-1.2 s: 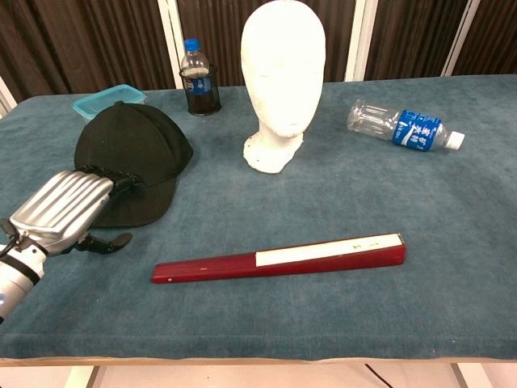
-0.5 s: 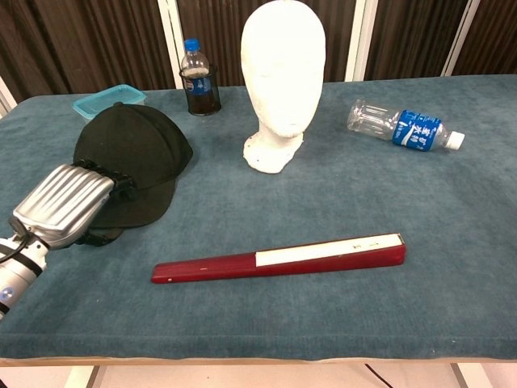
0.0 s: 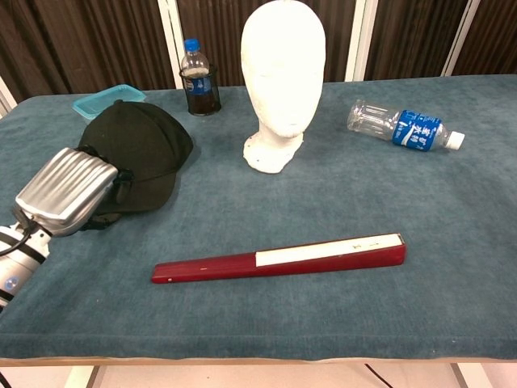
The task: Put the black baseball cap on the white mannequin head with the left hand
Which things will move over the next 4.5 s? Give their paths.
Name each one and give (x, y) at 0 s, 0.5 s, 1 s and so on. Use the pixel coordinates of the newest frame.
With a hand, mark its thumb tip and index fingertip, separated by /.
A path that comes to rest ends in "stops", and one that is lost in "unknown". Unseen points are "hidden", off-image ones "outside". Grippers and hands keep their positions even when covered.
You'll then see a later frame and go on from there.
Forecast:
black baseball cap: (133, 156) (112, 105) (36, 10) hidden (246, 2) (274, 10) (286, 26) (280, 37) stops
left robot hand: (125, 208)/(120, 199) (109, 175)/(101, 168) outside outside (254, 10)/(271, 0) (274, 32)/(295, 9) (282, 61)/(318, 7) (255, 84)/(294, 0) (224, 98)/(249, 0) outside

